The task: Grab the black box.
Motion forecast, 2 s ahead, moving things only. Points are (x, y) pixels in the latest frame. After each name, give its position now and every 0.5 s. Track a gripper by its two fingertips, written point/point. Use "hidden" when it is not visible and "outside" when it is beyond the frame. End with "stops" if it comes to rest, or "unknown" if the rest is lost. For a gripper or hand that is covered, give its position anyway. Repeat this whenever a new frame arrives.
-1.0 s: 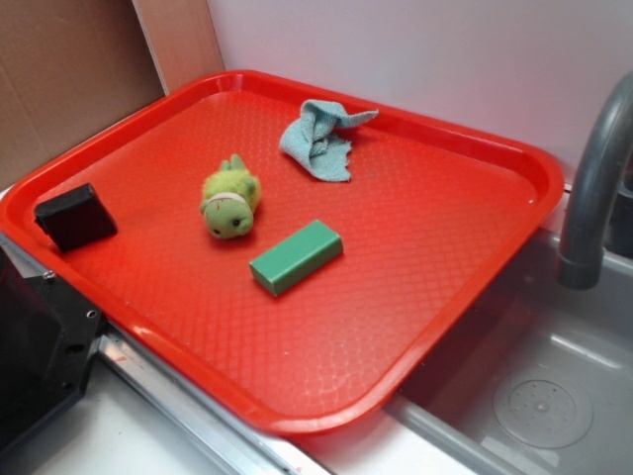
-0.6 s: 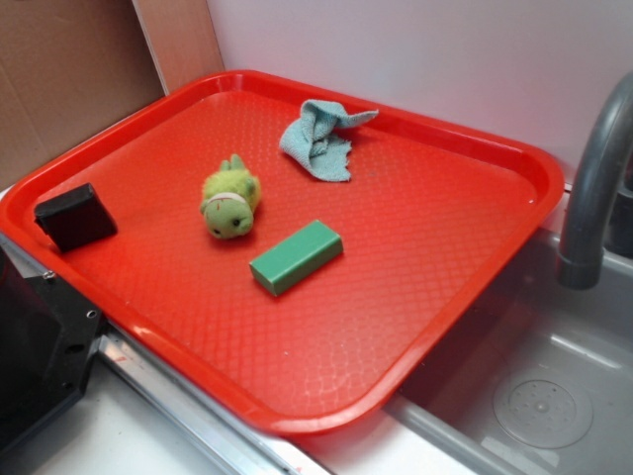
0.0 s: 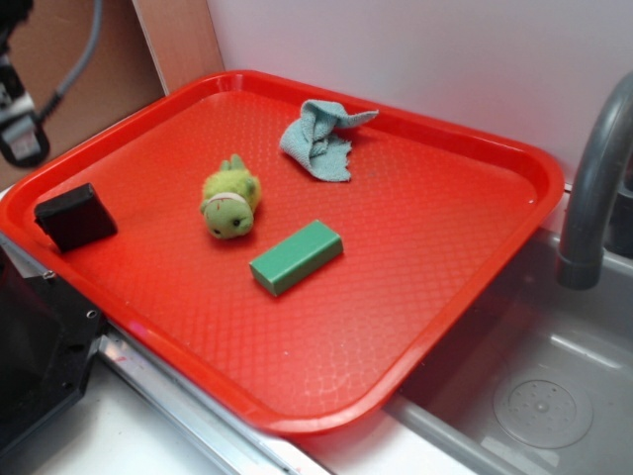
black box: (75, 218) (75, 218) (77, 217) (52, 175) (49, 64)
robot's right gripper: (13, 116)/(37, 152) (60, 176)/(76, 216) (105, 217)/(114, 258) (86, 193)/(94, 225) (87, 60)/(111, 83)

